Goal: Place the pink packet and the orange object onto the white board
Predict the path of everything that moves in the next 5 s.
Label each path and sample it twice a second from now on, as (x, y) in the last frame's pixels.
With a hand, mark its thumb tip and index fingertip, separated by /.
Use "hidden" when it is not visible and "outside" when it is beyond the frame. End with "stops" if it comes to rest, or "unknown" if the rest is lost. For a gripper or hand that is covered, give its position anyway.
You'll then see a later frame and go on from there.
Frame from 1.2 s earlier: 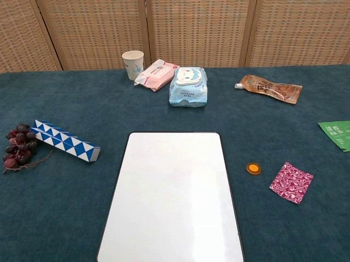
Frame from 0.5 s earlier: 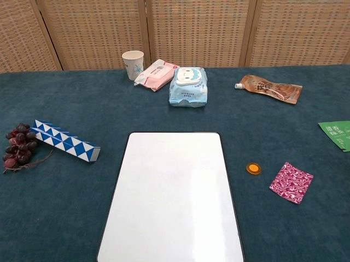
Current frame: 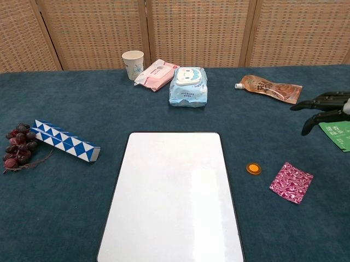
pink patterned packet: (291, 183) (291, 183) (291, 183) (294, 185) (296, 187) (281, 172) (234, 165) (186, 182) (171, 191) stops
five-fingered robot hand: (349, 169)/(304, 134) (335, 190)/(285, 155) (321, 194)/(276, 162) (313, 197)/(279, 170) (309, 196)/(286, 175) (295, 179)/(274, 160) (249, 172)/(228, 154) (203, 179)/(163, 143) (215, 172)/(176, 134) (241, 168)/(217, 143) (254, 172)/(242, 158)

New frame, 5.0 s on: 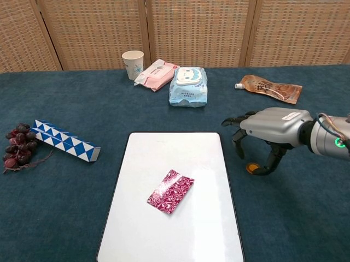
round orange magnet: (253, 169) (253, 169) (253, 169) (253, 168) (246, 164) (218, 161) (184, 171) (180, 182) (183, 188) (184, 192) (184, 192)
five-fingered robot hand: (254, 172)/(242, 158) (256, 177)/(246, 163) (256, 177)/(247, 164) (256, 176)/(249, 164) (250, 172)/(242, 159) (221, 170)/(212, 156) (188, 180)/(178, 166) (184, 191)/(174, 176) (189, 195)/(172, 175) (207, 176)/(177, 139) (258, 121)/(228, 73)

